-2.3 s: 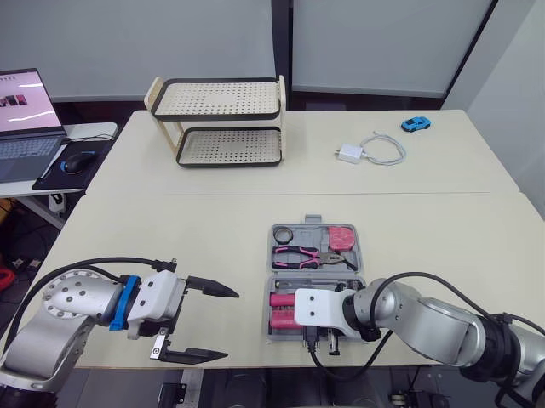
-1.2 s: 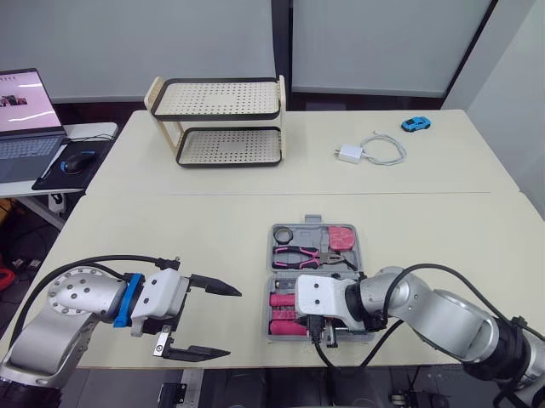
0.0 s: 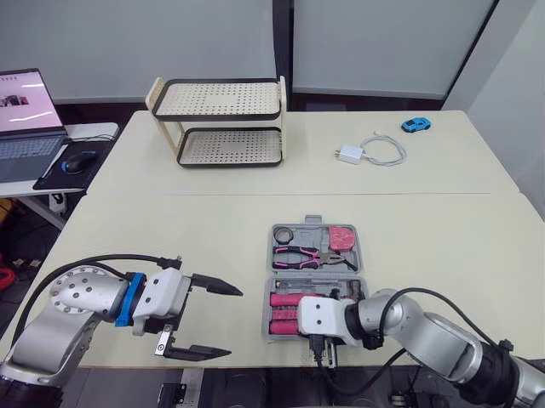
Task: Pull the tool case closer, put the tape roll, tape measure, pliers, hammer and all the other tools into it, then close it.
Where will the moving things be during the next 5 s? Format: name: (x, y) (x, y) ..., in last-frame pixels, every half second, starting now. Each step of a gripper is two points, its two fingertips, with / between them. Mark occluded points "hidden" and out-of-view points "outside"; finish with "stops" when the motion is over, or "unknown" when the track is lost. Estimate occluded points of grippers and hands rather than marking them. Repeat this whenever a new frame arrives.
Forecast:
grey tool case: (317, 281) (317, 281) (317, 281) (317, 282) (319, 285) (321, 287) (322, 292) (323, 296) stops
black tape roll: (283, 235) (283, 235) (283, 235) (283, 235) (284, 238) (284, 241) (285, 244) (286, 247) stops
pink tape measure: (341, 238) (341, 238) (341, 238) (341, 238) (342, 241) (343, 243) (344, 246) (345, 250) stops
pink and black pliers: (307, 258) (307, 258) (307, 258) (308, 258) (309, 261) (310, 263) (311, 267) (312, 271) stops
pink-handled hammer: (317, 299) (317, 299) (317, 299) (317, 300) (319, 303) (321, 307) (322, 311) (323, 316) (324, 320) stops
pink-handled screwdriver: (315, 328) (315, 328) (315, 328) (316, 329) (318, 333) (320, 337) (321, 342) (322, 347) (324, 352) stops
pink bit holder: (304, 314) (304, 314) (304, 314) (304, 315) (307, 319) (309, 323) (310, 328) (311, 333) (313, 337) stops
clear tester screwdriver: (306, 284) (306, 284) (306, 284) (306, 285) (308, 288) (309, 291) (310, 295) (311, 300) (313, 304) stops
left gripper: (244, 294)/(232, 352) (250, 288)/(243, 326) (256, 281)/(254, 300) (263, 276)/(264, 280) (270, 278)/(271, 281) (278, 279)/(278, 281) (278, 283)/(278, 285) (279, 287)/(279, 289) (280, 291)/(280, 293) (269, 289)/(269, 292) (284, 312)/(284, 315)
right gripper: (301, 328)/(301, 332) (326, 309)/(326, 313) (351, 289)/(351, 293) (370, 274)/(370, 277) (366, 276)/(366, 279) (361, 277)/(361, 280) (362, 281)/(362, 284) (363, 285)/(363, 288) (364, 289)/(364, 292) (381, 272)/(381, 275) (378, 251)/(378, 253)

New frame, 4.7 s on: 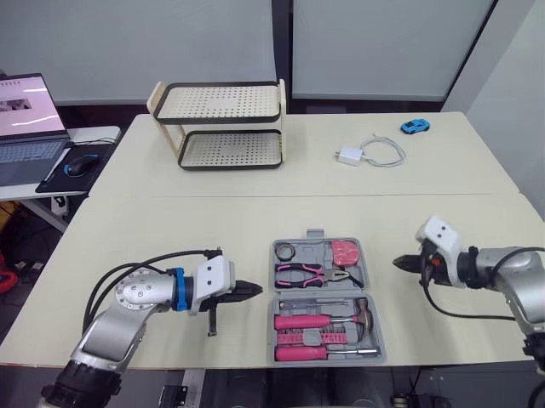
grey tool case: (324, 299) (324, 299) (324, 299) (323, 300) (322, 300) (320, 300) (321, 300) (323, 310) (325, 320) (326, 328) (326, 328)
left gripper: (262, 287)/(262, 291) (298, 328)/(298, 331) (313, 335)/(313, 339) (317, 338)/(317, 342) (315, 338)/(315, 342) (315, 338)/(315, 342) (310, 337)/(310, 341) (280, 332)/(280, 335) (250, 326)/(250, 329) (230, 320)/(230, 324) (256, 321)/(256, 324)
right gripper: (393, 261)/(393, 263) (368, 244)/(368, 247) (360, 247)/(360, 250) (350, 245)/(350, 247) (339, 240)/(340, 242) (335, 234)/(336, 237) (340, 231)/(341, 234) (355, 252)/(355, 257) (370, 274)/(369, 280) (392, 293)/(387, 306) (399, 311)/(395, 322)

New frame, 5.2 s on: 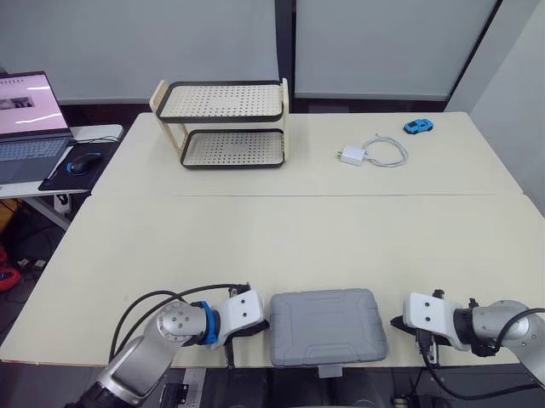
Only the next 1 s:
left gripper: (269, 323)/(269, 326) (280, 314)/(280, 317) (241, 280)/(244, 292)
right gripper: (391, 320)/(390, 323) (387, 323)/(387, 326) (409, 293)/(408, 300)

